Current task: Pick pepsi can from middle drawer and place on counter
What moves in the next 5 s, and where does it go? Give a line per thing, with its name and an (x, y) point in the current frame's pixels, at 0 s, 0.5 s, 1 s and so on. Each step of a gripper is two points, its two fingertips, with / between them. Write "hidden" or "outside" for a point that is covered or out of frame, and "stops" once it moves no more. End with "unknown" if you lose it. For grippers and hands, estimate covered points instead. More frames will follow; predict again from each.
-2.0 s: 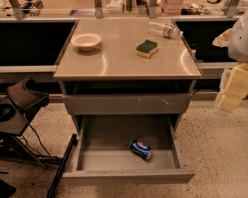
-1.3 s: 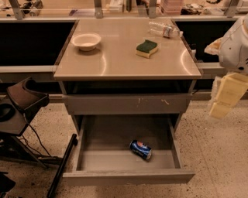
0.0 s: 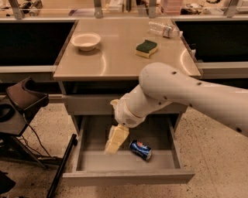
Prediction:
robot gripper: (108, 154)/(112, 103) (106, 152)/(113, 102) (110, 154)/(118, 104) (126, 151)/(142, 106) (138, 146)/(156, 104) (141, 143)/(161, 104) (134, 145)/(153, 111) (132, 149)/(150, 119) (131, 152)/(148, 123) (126, 154)/(144, 127) (120, 157)/(138, 133)

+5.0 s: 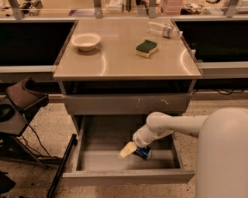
blue pepsi can: (140, 150) (143, 157) (143, 156) (143, 157) (143, 157) (143, 159) (143, 159) (143, 159) (143, 157) (143, 154) (142, 151)
robot gripper: (120, 157)/(138, 133) (117, 159)/(135, 136) (126, 161)/(141, 135) (134, 164)/(146, 134) (135, 165)/(145, 134) (138, 167)/(144, 135) (143, 168)/(148, 137) (145, 168)/(152, 139) (146, 167)/(152, 141) (146, 165)/(151, 143) (146, 164)/(151, 145)

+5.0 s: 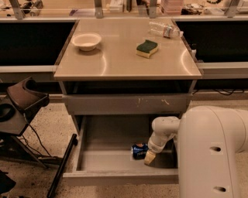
blue pepsi can: (142, 151) (142, 152) (142, 151) (146, 151) (158, 154) (160, 151) (160, 145) (161, 111) (167, 82) (172, 59) (178, 48)
robot gripper: (146, 164)/(151, 145) (148, 160)/(151, 149) (148, 160)/(151, 148) (152, 162)/(156, 148) (165, 167)/(168, 153) (168, 164)/(171, 149) (169, 158)/(172, 143) (169, 127)/(173, 111) (173, 100)/(178, 82) (177, 77)/(183, 60) (183, 66)/(189, 49)

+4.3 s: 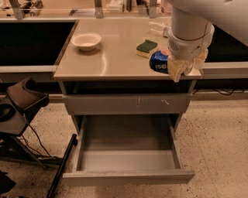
blue pepsi can: (170, 63) (176, 52) (182, 40) (185, 33) (181, 37) (179, 42) (172, 56) (172, 57) (172, 57) (172, 58) (174, 61)
robot gripper: (176, 81)/(181, 63) (181, 69)/(187, 53) (186, 58)/(193, 42) (188, 50)/(196, 36) (184, 51)/(192, 39) (182, 56)/(190, 43) (175, 69)/(183, 57) (175, 70)/(183, 58) (174, 70)/(183, 58) (171, 69)/(187, 56) (164, 67)/(198, 51)

